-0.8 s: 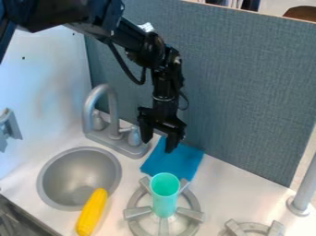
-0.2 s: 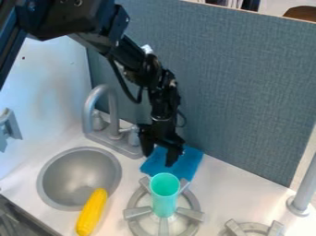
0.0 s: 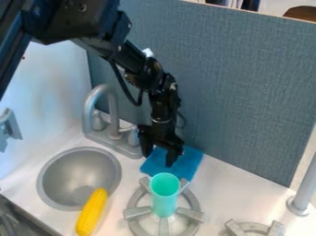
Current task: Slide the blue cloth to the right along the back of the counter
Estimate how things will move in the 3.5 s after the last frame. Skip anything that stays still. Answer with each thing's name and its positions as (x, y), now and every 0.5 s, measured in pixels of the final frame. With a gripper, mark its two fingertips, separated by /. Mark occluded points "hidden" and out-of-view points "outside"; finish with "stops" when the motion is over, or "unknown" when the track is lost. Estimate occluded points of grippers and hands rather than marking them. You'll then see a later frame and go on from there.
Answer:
blue cloth: (173, 161) (175, 161) (185, 165) (216, 178) (235, 186) (237, 187) (238, 188) (238, 189)
black robot gripper: (147, 157)/(168, 167) (151, 160)/(173, 169) (163, 162)/(186, 171) (195, 175)/(219, 186) (211, 181)/(236, 195) (203, 178)/(229, 192) (195, 175)/(223, 190) (189, 172)/(218, 188)

